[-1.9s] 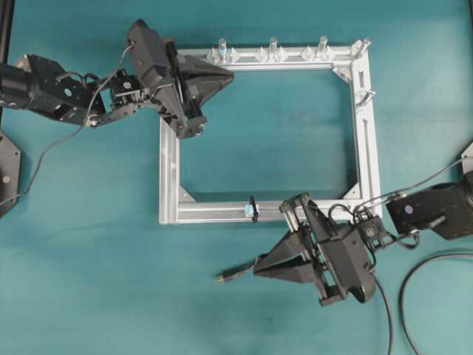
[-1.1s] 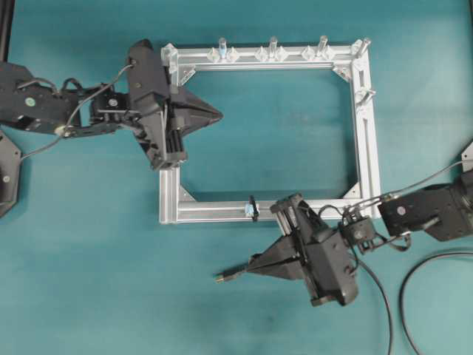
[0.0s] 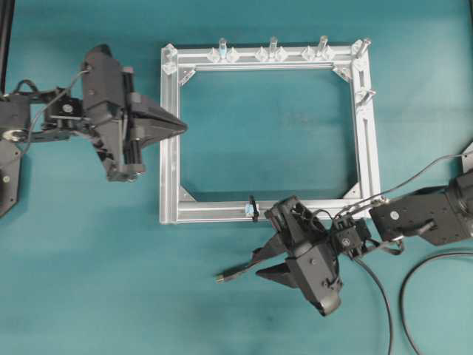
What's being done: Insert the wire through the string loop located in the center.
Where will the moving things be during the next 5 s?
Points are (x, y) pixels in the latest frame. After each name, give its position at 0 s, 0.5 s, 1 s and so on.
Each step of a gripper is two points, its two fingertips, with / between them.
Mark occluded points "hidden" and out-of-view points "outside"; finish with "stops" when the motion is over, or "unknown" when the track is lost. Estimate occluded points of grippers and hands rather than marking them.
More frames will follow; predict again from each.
black wire with USB plug: (372, 275) (372, 275) (372, 275) (373, 276) (376, 276) (381, 276) (387, 277) (400, 275) (411, 265) (416, 254) (415, 248)
robot's left gripper: (183, 124)/(184, 132) (172, 126)/(173, 134) stops
robot's right gripper: (260, 284)/(251, 264) (256, 285)/(248, 267) (259, 283)/(251, 265) (260, 275)/(257, 269) (260, 275)/(258, 269) (265, 275)/(263, 269) (275, 278)/(272, 272) (290, 272)/(287, 266) (313, 246)/(310, 241) (324, 215)/(322, 209) (324, 212)/(322, 206)

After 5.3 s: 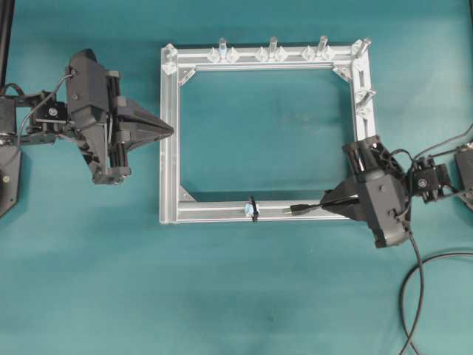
black wire with USB plug: (414, 245) (412, 244) (410, 243) (405, 243) (391, 242) (380, 241) stops
robot's left gripper: (170, 128)/(171, 136) (170, 128)/(171, 136) (170, 128)/(171, 136) (170, 128)/(171, 136) (170, 128)/(171, 136) (170, 128)/(171, 136) (169, 128)/(170, 136) (168, 130)/(169, 138) (171, 140)/(172, 148) (169, 192)/(168, 201) (173, 190)/(171, 203)
robot's right gripper: (324, 211)/(323, 205) (325, 211)/(323, 205) (325, 211)/(323, 205) (313, 208)/(311, 202) (284, 204)/(283, 198) (262, 205)/(261, 199) (258, 205)/(257, 199) stops

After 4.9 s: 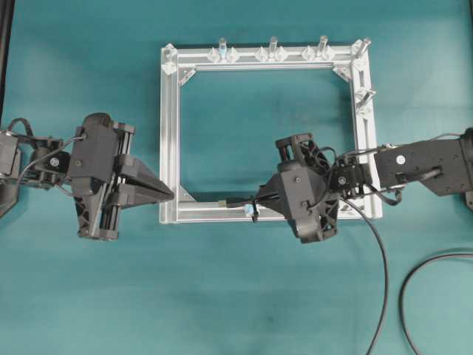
robot's left gripper: (171, 191)/(170, 202) (210, 186)/(206, 224) (229, 197)/(226, 235) (227, 187)/(225, 225) (237, 185)/(237, 221) (239, 191)/(238, 226) (244, 200)/(244, 215) stops
robot's right gripper: (257, 206)/(256, 200) (257, 205)/(256, 200) (255, 206)/(254, 200) (254, 206)/(253, 200) (254, 206)/(253, 200) (255, 206)/(254, 200) (255, 207)/(254, 201) (254, 207)/(253, 201) (258, 207)/(257, 201) (266, 220)/(260, 186) (266, 220)/(260, 187)

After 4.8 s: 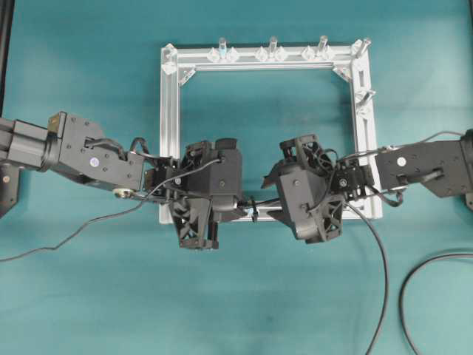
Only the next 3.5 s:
black wire with USB plug: (379, 240) (364, 239) (343, 237) (314, 231) (295, 227) (287, 226) stops
robot's left gripper: (246, 202)/(245, 217) (237, 207)/(236, 222) (198, 209)/(197, 224) (151, 207)/(150, 221) (134, 205)/(134, 219) (133, 207)/(132, 220) (132, 209)/(133, 220) (136, 201)/(138, 229)
robot's right gripper: (266, 220)/(260, 187) (270, 218)/(264, 184) (278, 217)/(272, 182) stops

